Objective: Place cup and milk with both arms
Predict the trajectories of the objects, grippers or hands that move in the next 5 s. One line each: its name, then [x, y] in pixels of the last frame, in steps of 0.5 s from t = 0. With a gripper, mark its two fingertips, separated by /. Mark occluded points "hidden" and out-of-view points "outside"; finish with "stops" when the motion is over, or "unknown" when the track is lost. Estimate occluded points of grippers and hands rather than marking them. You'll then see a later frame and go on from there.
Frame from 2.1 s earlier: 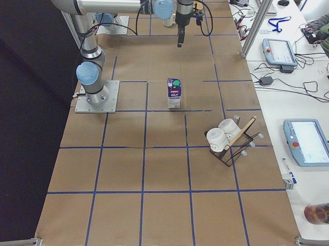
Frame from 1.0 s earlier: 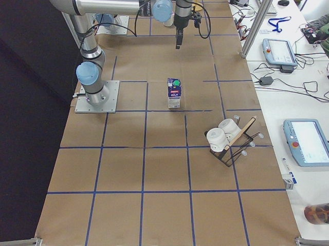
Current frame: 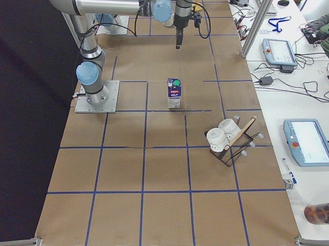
white mug: [168, 20] [168, 20] [168, 20] [168, 20] [168, 20] [168, 20] [168, 20] [169, 20] [171, 21] [181, 26] [190, 31]
robot's left gripper: outside outside outside outside/[168, 2] [166, 1]/[168, 6] [169, 5]/[170, 11] [168, 7]/[169, 13] [168, 11]/[168, 13] [168, 12]/[168, 12] [177, 9]/[177, 9] [192, 19]/[192, 19]

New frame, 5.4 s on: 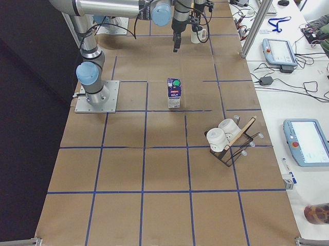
white mug: [197, 35] [198, 39] [199, 43] [199, 45] stops
robot's left gripper: [197, 29]/[197, 29] [199, 36]/[199, 36] [199, 38]/[199, 38] [198, 39]/[198, 39] [198, 39]/[198, 39] [199, 39]/[199, 40] [199, 35]/[198, 40] [191, 16]/[191, 23] outside/[172, 3] outside outside
robot's right gripper: [175, 41]/[175, 52] [175, 41]/[175, 52] [175, 41]/[175, 52] [175, 42]/[176, 52] [175, 42]/[176, 53] [176, 43]/[177, 53] [178, 48]/[180, 59] [178, 63]/[180, 76] [178, 72]/[180, 84] [175, 75]/[177, 87] [173, 78]/[175, 90]

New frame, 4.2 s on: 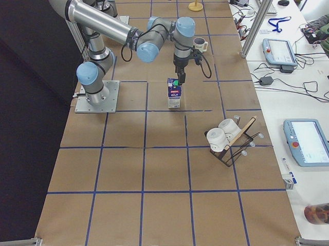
blue and white milk carton: [174, 93] [174, 93] [175, 93] [176, 92] [177, 91] [183, 81] [191, 69] [196, 59] [201, 49] [203, 45] [202, 49]
robot's right gripper: [177, 73]/[179, 85] [174, 76]/[176, 88] [173, 79]/[175, 91] [173, 82]/[175, 91] [175, 83]/[176, 89] [179, 77]/[181, 83] [187, 61]/[188, 67] [204, 44]/[205, 48] [207, 36]/[208, 40] [204, 36]/[205, 41] [204, 39]/[204, 43]

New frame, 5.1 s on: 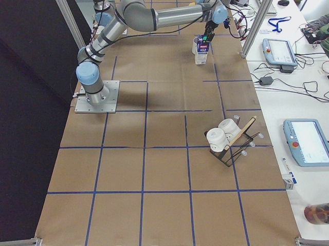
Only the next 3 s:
robot's right gripper: [204, 38]/[205, 44] [206, 32]/[207, 41] [203, 26]/[205, 35] [194, 28]/[196, 38] [180, 35]/[180, 45] [175, 38]/[174, 48] [175, 40]/[174, 50]

